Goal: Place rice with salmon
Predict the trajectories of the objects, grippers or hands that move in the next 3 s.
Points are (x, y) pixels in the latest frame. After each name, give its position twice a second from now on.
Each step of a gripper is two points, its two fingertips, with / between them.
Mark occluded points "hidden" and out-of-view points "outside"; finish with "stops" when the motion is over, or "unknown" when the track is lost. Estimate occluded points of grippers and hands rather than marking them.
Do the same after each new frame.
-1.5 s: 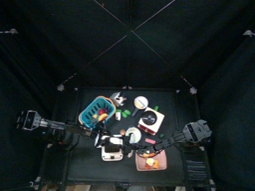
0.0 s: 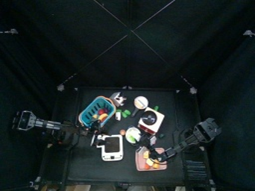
robot's right gripper: (135, 140)/(140, 134) (140, 146)/(144, 140) (146, 151)/(149, 145) (147, 148)/(150, 142) (148, 149)/(151, 143) (148, 149)/(151, 142) (147, 148)/(151, 141)

